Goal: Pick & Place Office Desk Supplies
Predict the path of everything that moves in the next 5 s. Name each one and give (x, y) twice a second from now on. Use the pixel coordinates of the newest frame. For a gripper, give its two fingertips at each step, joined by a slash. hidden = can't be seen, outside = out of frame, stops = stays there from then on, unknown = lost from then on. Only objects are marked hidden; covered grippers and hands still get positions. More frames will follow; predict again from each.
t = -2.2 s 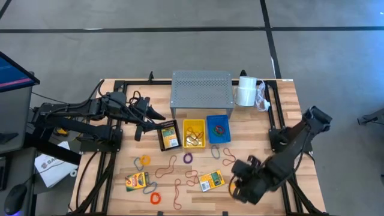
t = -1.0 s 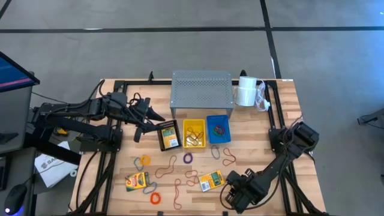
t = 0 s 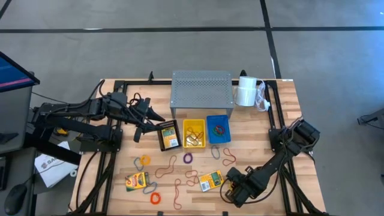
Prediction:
yellow hair tie: hidden (233, 189) (234, 179) (220, 143) (217, 129) stops
robot's right gripper: (236, 187)/(237, 186) (237, 188)/(237, 188) (234, 174)/(234, 174) (223, 140)/(223, 140) (221, 124)/(221, 124) (221, 123)/(221, 123) (221, 124)/(223, 123) (219, 124)/(225, 121) (227, 136)/(232, 133) (233, 160)/(238, 159) (228, 169)/(231, 168)

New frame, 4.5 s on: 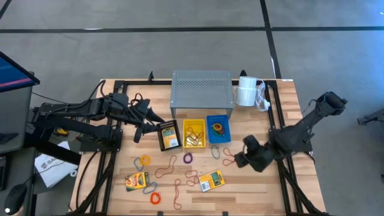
robot's right gripper: (234, 159)/(239, 158) (228, 168)/(231, 168) (222, 178)/(226, 178) (217, 177)/(220, 177) (216, 175)/(220, 175) (218, 175)/(220, 175) (218, 175)/(221, 175) (217, 176)/(221, 175) (216, 176)/(219, 175) (215, 177)/(219, 176) (216, 177)/(216, 177)

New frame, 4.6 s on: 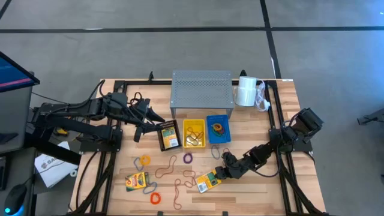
yellow crayon box: (208, 181) (210, 178) (212, 175) (211, 169) (204, 157) (203, 157) (201, 158) (198, 158) (186, 159) (181, 161) (180, 161)
robot's left gripper: (165, 121)/(164, 128) (165, 121)/(164, 128) (165, 125)/(163, 132) (170, 134)/(167, 140) (183, 147)/(177, 157) (192, 153)/(185, 163) (194, 148)/(188, 158) (195, 147)/(189, 158) (190, 158)/(181, 167) (182, 168)/(179, 170) (180, 169)/(179, 170)
robot's right gripper: (215, 177)/(218, 177) (216, 177)/(216, 177) (216, 183)/(216, 183) (213, 169)/(213, 169) (205, 158)/(205, 158) (205, 157)/(205, 157) (206, 159)/(206, 159) (204, 160)/(204, 160) (190, 160)/(190, 160) stops

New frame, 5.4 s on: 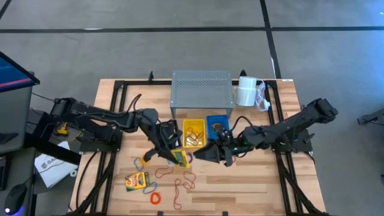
yellow crayon box: (178, 158) (175, 136) (167, 123) (164, 127) (165, 131) (167, 132) (168, 133) (168, 135) stops
robot's left gripper: (180, 162)/(179, 163) (178, 137)/(178, 137) (168, 123)/(168, 123) (167, 128)/(167, 128) (167, 131)/(167, 131) (169, 131)/(169, 131) (170, 136)/(170, 135) (170, 136)/(171, 136) (170, 138)/(172, 137) (169, 133)/(174, 132) (162, 125)/(167, 126)
robot's right gripper: (195, 156)/(193, 154) (224, 138)/(224, 136) (240, 133)/(240, 131) (246, 126)/(246, 124) (246, 127)/(246, 125) stops

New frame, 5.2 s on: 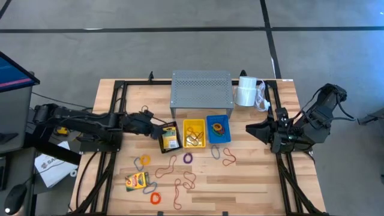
robot's left gripper: (163, 130)/(166, 133) (152, 165)/(150, 170) (148, 170)/(146, 174) (147, 158)/(147, 163) (148, 159)/(147, 163) (147, 159)/(147, 164) (148, 159)/(148, 163) (146, 159)/(146, 163) (146, 161)/(146, 162) (149, 157)/(149, 157) (169, 134)/(169, 135)

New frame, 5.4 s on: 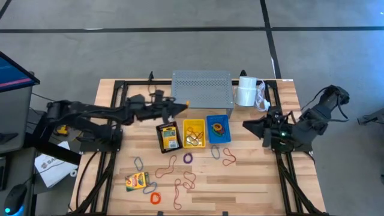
yellow hair tie: (187, 104) (209, 113) (211, 120) (207, 128) (206, 127) (205, 124) (205, 123) (205, 122) (211, 120) (223, 118) (235, 116)
robot's left gripper: (189, 108)/(189, 108) (210, 115)/(210, 115) (211, 121)/(211, 121) (206, 129)/(206, 129) (203, 126)/(203, 126) (203, 125)/(203, 125) (203, 125)/(203, 125) (203, 126)/(203, 126) (203, 126)/(203, 126) (203, 121)/(202, 122) (175, 108)/(174, 111)
robot's right gripper: (243, 124)/(243, 123) (234, 122)/(235, 121) (220, 121)/(221, 119) (207, 124)/(211, 117) (212, 126)/(215, 119) (211, 124)/(213, 118) (205, 124)/(208, 119) (201, 122)/(203, 118) (203, 118)/(203, 118) (210, 112)/(210, 112) (234, 115)/(234, 114)

